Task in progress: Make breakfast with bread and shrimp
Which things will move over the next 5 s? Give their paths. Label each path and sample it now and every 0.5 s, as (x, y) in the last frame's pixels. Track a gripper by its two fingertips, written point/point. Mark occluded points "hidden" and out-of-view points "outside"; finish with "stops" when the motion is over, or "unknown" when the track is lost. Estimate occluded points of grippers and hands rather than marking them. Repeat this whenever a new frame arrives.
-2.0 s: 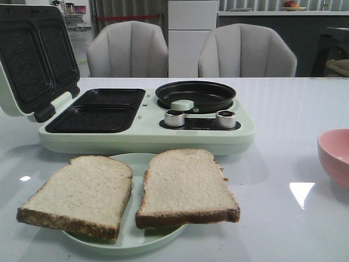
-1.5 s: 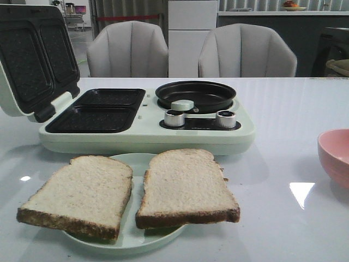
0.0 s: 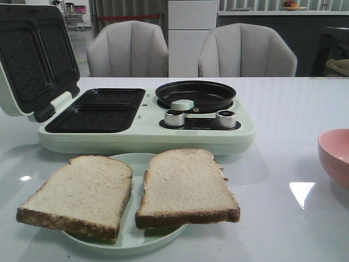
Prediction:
bread slice: (77, 196) (77, 196) (77, 196) (77, 196) (79, 196) (86, 189) (75, 157) hidden (110, 40) (115, 51) (120, 73)
robot's left gripper: outside outside outside (28, 162)/(21, 212) (44, 177)/(34, 222) (49, 179)/(46, 200) (25, 143)/(25, 158) outside outside (78, 28)/(81, 36) (97, 58)/(100, 65)

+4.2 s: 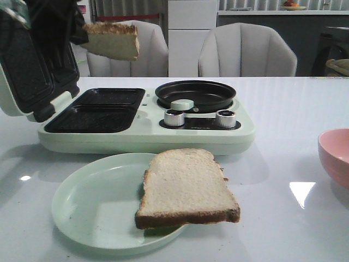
bread slice: (110, 40) (120, 60) (117, 86) (116, 92) stops
robot's left gripper: (61, 1)/(65, 11) (91, 32)/(94, 39) (95, 66)/(99, 79) (70, 40)/(81, 67) outside/(4, 53) outside outside stops
robot's right gripper: outside outside outside outside outside outside outside (347, 116)/outside (234, 174)/(277, 187) (200, 180)/(237, 192) (201, 182)/(217, 188)

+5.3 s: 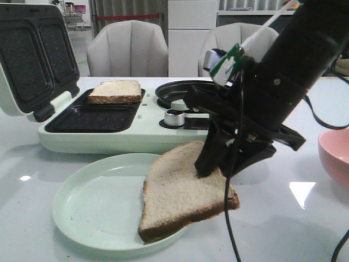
bread slice: (185, 192) (149, 131) (112, 71) (91, 81) (92, 103) (92, 108) stops
robot's right gripper: (200, 173)/(216, 179) (199, 78)/(215, 87) (140, 10)/(154, 24) (108, 68)/(120, 76) (109, 80)/(133, 98) (131, 11)/(162, 26) (230, 14)/(270, 14) outside outside stops

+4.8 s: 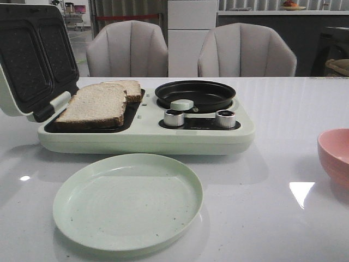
mint green sandwich maker lid: (35, 61) (35, 61) (35, 61) (35, 61) (52, 63) (90, 83) (95, 93) stops
robot's left gripper: outside outside outside outside (4, 17)/(10, 13) (68, 33)/(75, 30) (104, 61)/(112, 59) outside outside stops

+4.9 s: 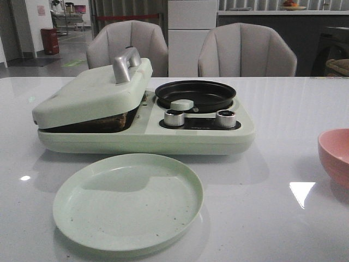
pink bowl: (348, 158) (348, 158) (348, 158) (348, 158) (344, 153) (316, 65) (255, 22) (230, 20) (205, 19) (202, 24) (207, 18)
orange shrimp: hidden hidden hidden hidden hidden (313, 74) (244, 45) (224, 44) (204, 43) (200, 49) (201, 71)

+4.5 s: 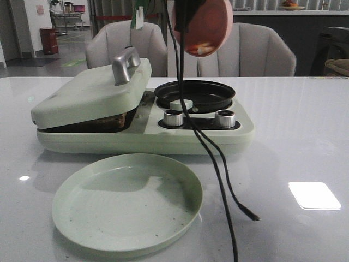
pink bowl: (202, 24) (207, 18) (213, 13) (246, 3) (325, 81) (335, 150) (329, 161) stops
orange shrimp: (200, 49) (201, 71) (201, 93) (201, 102) stops
robot's right gripper: outside outside outside outside outside outside outside (348, 60)/outside outside stops

